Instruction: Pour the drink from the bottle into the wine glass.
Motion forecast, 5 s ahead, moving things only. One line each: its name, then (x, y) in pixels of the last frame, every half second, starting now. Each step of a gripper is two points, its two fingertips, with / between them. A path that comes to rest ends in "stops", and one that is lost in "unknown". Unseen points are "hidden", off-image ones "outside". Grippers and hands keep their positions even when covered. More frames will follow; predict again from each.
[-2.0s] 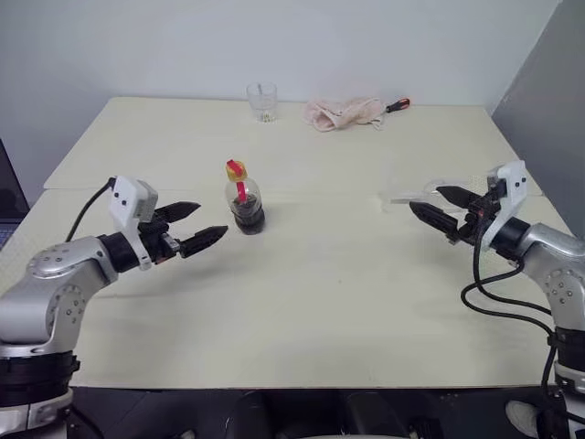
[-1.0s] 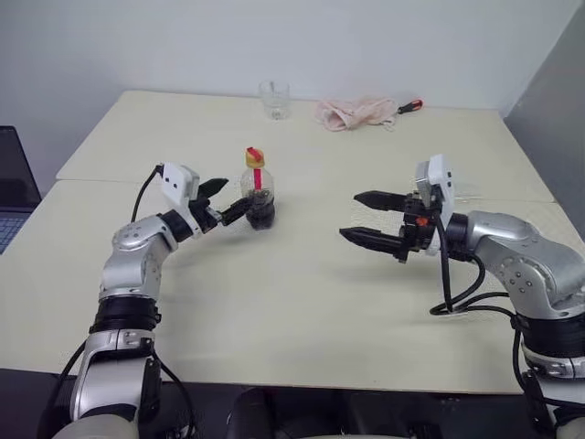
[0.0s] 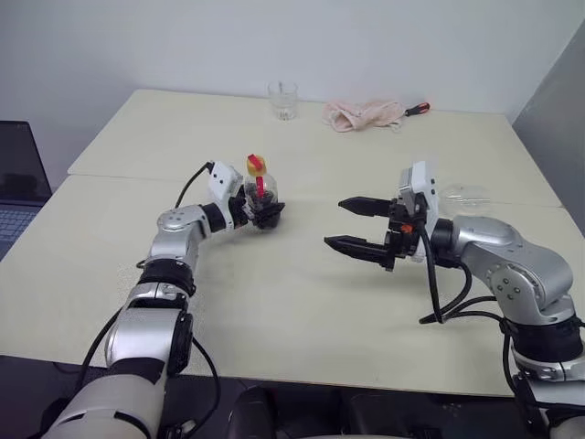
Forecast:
clear plastic drink bottle: (261, 196) (288, 206) (314, 216) (333, 223) (340, 224) (339, 227) (336, 233) (340, 235) (350, 238) (354, 237) (353, 235)
yellow bottle cap with red tape: (256, 165) (286, 173) (316, 181) (339, 187) (347, 187) (345, 191) (340, 198) (344, 201) (355, 205) (366, 204) (365, 202)
left gripper: (258, 187)/(285, 204) (290, 197)/(310, 213) (322, 207)/(335, 221) (343, 214)/(354, 229) (349, 216)/(359, 232) (348, 220)/(358, 235) (347, 224)/(355, 240) (352, 226)/(359, 242) (361, 229)/(370, 245) (365, 228)/(375, 243) (365, 227)/(373, 242)
right gripper: (324, 239)/(337, 204) (328, 217)/(352, 191) (333, 196)/(367, 177) (332, 188)/(371, 175) (330, 186)/(368, 178) (329, 190)/(357, 180) (330, 197)/(341, 185) (334, 197)/(344, 170) (339, 192)/(361, 155) (336, 190)/(376, 172) (343, 197)/(384, 184)

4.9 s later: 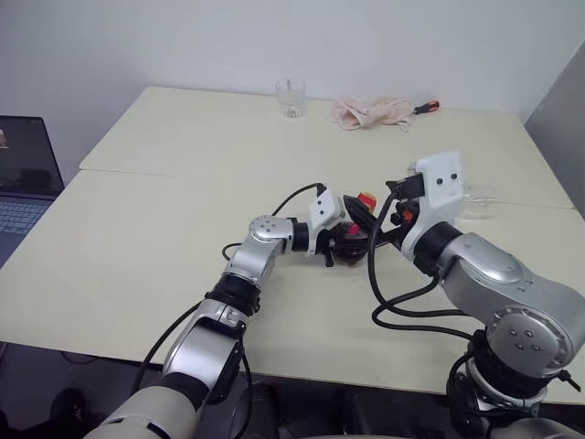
left gripper: (365, 227)/(374, 242) (364, 226)/(372, 241) (362, 226)/(370, 241) (359, 227)/(367, 241) (361, 227)/(369, 242) (362, 227)/(370, 242) (363, 226)/(372, 241) (363, 220)/(372, 235) stops
right gripper: (343, 196)/(385, 182) (342, 201)/(382, 193) (350, 196)/(375, 191) (347, 199)/(373, 194) (351, 205)/(366, 194) (355, 212)/(358, 195) (364, 215)/(362, 182) (361, 196)/(383, 162) (352, 177)/(393, 162) (343, 171)/(386, 167) (340, 175)/(382, 171)

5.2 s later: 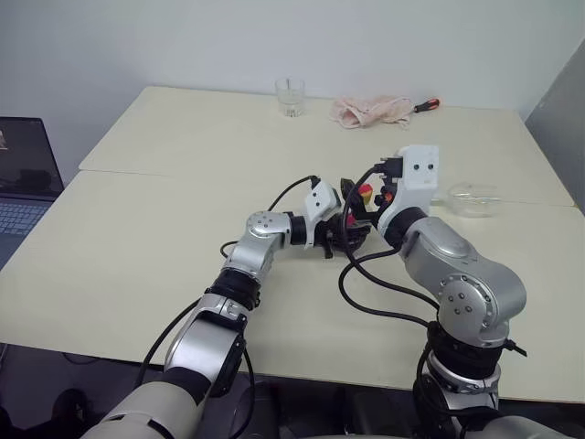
clear plastic drink bottle: (354, 225) (357, 229) (346, 225) (351, 221) (355, 216) (359, 219) (363, 219) (361, 218) (328, 208) (277, 191) (221, 179)
yellow bottle cap with red tape: (364, 193) (376, 198) (362, 194) (365, 187) (367, 180) (370, 182) (374, 184) (375, 178) (370, 167) (363, 154) (341, 140)
left gripper: (361, 217)/(371, 230) (367, 221)/(377, 235) (352, 217)/(363, 230) (358, 211)/(371, 225) (362, 205)/(376, 219) (365, 207)/(380, 221) (367, 207)/(382, 221) (366, 209)/(380, 223) (329, 200)/(347, 212) (272, 184)/(295, 191) (212, 174)/(239, 176)
right gripper: (342, 178)/(383, 174) (357, 190)/(396, 187) (396, 228)/(435, 221) (365, 195)/(404, 187) (347, 173)/(386, 166) (342, 167)/(384, 161) (349, 163)/(390, 160) (360, 175)/(400, 172) (359, 191)/(396, 184) (348, 209)/(381, 196) (324, 222)/(355, 206)

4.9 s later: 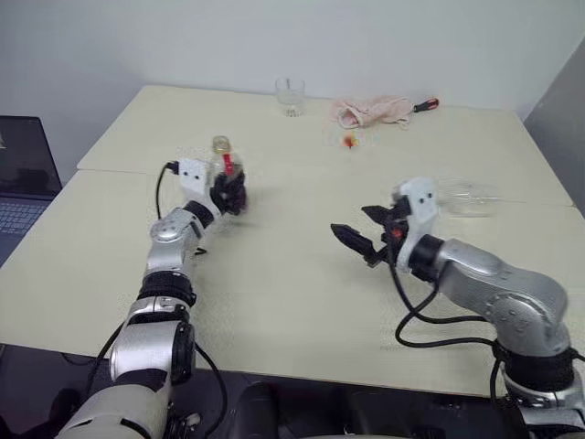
clear plastic drink bottle: (228, 177) (194, 188) (179, 192) (178, 194) (185, 193) (154, 202) (151, 202) (153, 201) (153, 202) stops
yellow bottle cap with red tape: (349, 141) (307, 136) (276, 132) (263, 131) (272, 131) (245, 132) (241, 133) stops
clear wine glass: (456, 198) (453, 200) (452, 200) (452, 200) (458, 202) (433, 190) (428, 189) (430, 190) (429, 188) (427, 184) (403, 177)
left gripper: (218, 171)/(244, 173) (186, 188)/(218, 189) (172, 197)/(207, 199) (165, 214)/(202, 217) (161, 215)/(197, 229) (243, 203)/(269, 226) (289, 202)/(310, 228) (302, 202)/(322, 229) (296, 202)/(318, 228) (286, 201)/(309, 227) (272, 216)/(295, 241)
right gripper: (330, 224)/(361, 208) (301, 215)/(330, 198) (292, 210)/(319, 192) (313, 197)/(341, 182) (361, 197)/(389, 186) (398, 206)/(429, 201) (416, 202)/(451, 202) (414, 182)/(446, 198) (413, 173)/(435, 190) (405, 176)/(420, 187) (383, 180)/(392, 184)

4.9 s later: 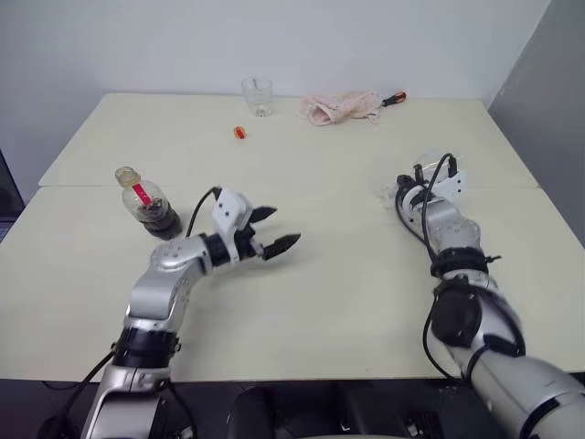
clear plastic drink bottle: (148, 203) (149, 202) (149, 202) (147, 203) (151, 202) (151, 202) (151, 201) (150, 201) (150, 200) (152, 199) (160, 196)
clear wine glass: (420, 177) (335, 174) (306, 187) (301, 192) (306, 192) (302, 194) (302, 194) (302, 193) (303, 193) (305, 193) (308, 193)
left gripper: (278, 209)/(302, 234) (247, 246)/(271, 268) (238, 242)/(264, 263) (233, 238)/(260, 258) (210, 246)/(241, 259) (171, 250)/(208, 255) (157, 231)/(198, 234) (143, 231)/(184, 237) (126, 213)/(173, 219) (135, 199)/(177, 203) (151, 193)/(191, 197)
right gripper: (400, 177)/(409, 182) (314, 193)/(327, 194) (296, 206)/(308, 206) (289, 222)/(305, 212) (292, 243)/(312, 218) (329, 263)/(344, 231) (287, 261)/(298, 215) (264, 253)/(278, 209) (252, 243)/(269, 203) (255, 244)/(271, 202) (263, 225)/(280, 182)

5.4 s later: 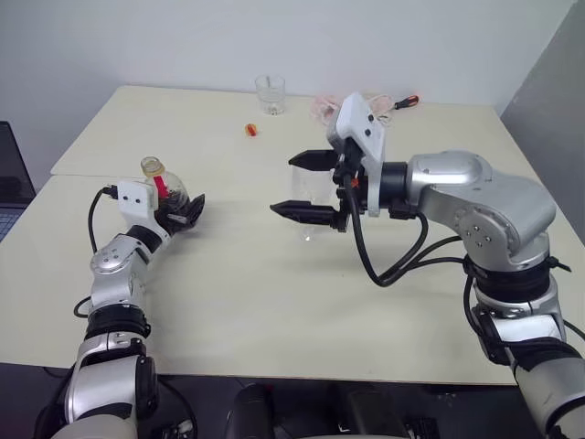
clear plastic drink bottle: (168, 193) (178, 194) (185, 194) (216, 114) (259, 121) (274, 122) (278, 124) (282, 121) (280, 116) (278, 112) (277, 112)
left gripper: (165, 189)/(205, 194) (173, 190)/(207, 194) (179, 187)/(207, 192) (205, 119)/(234, 124) (244, 113)/(267, 134) (271, 105)/(276, 138) (284, 106)/(276, 137) (292, 105)/(276, 132) (290, 98)/(274, 126) (288, 93)/(273, 122) (287, 92)/(271, 122)
right gripper: (270, 207)/(288, 162) (275, 190)/(296, 150) (283, 188)/(304, 149) (358, 204)/(384, 174) (344, 212)/(372, 179) (331, 220)/(361, 187) (326, 225)/(355, 191) stops

